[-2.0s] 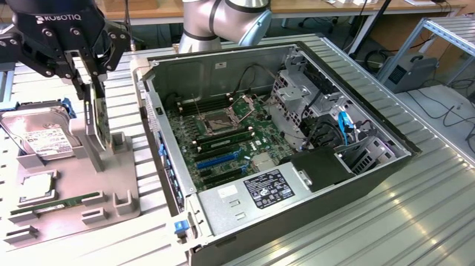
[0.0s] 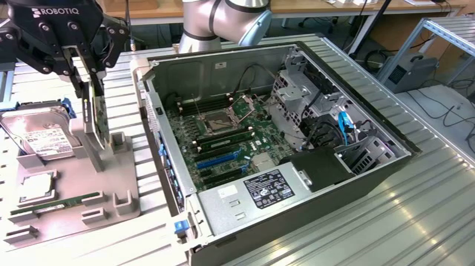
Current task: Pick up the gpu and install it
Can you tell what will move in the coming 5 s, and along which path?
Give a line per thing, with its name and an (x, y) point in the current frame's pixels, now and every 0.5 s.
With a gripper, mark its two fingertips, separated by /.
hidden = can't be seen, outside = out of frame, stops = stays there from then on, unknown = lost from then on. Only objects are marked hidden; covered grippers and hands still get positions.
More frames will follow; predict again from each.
graphics card: (96, 114) (96, 118) (96, 121) (96, 121) (97, 119) (99, 117) (105, 116) (113, 114) (122, 112) (130, 110) (138, 108)
gripper: (99, 93)/(85, 95) (100, 100)/(86, 102) (100, 102)/(86, 105) (100, 101)/(86, 103) (100, 100)/(85, 102) (103, 98)/(88, 100) (113, 96)/(99, 98) (122, 94)/(109, 96) (131, 93)/(117, 94) (137, 92)/(124, 93) (143, 91)/(130, 92)

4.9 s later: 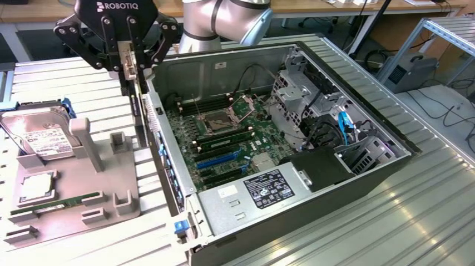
graphics card: (137, 109) (143, 107) (149, 106) (156, 105) (161, 103) (167, 102) (172, 101) (177, 101) (180, 100) (183, 100) (187, 100)
gripper: (142, 91)/(129, 92) (147, 90)/(134, 91) (153, 89)/(140, 90) (158, 88)/(145, 90) (165, 87)/(153, 88) (169, 86)/(157, 88) (174, 86)/(162, 87) (178, 85)/(166, 86) (182, 84)/(170, 86) (185, 84)/(174, 85) (189, 83)/(177, 84)

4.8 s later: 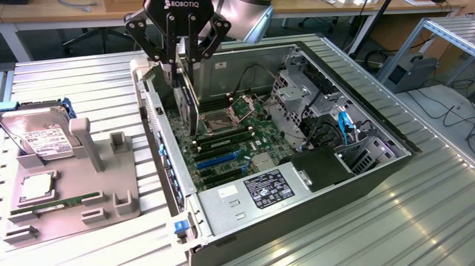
graphics card: (186, 100) (189, 100) (192, 100) (196, 100) (200, 100) (203, 100) (209, 102) (213, 103) (216, 104) (220, 104) (224, 104)
gripper: (187, 84)/(176, 85) (191, 83)/(179, 84) (194, 83)/(182, 84) (198, 83)/(186, 84) (202, 83)/(191, 83) (206, 85)/(195, 86) (210, 86)/(200, 87) (214, 87)/(204, 88) (217, 88)/(207, 89) (220, 89)/(210, 90) (223, 90)/(213, 91)

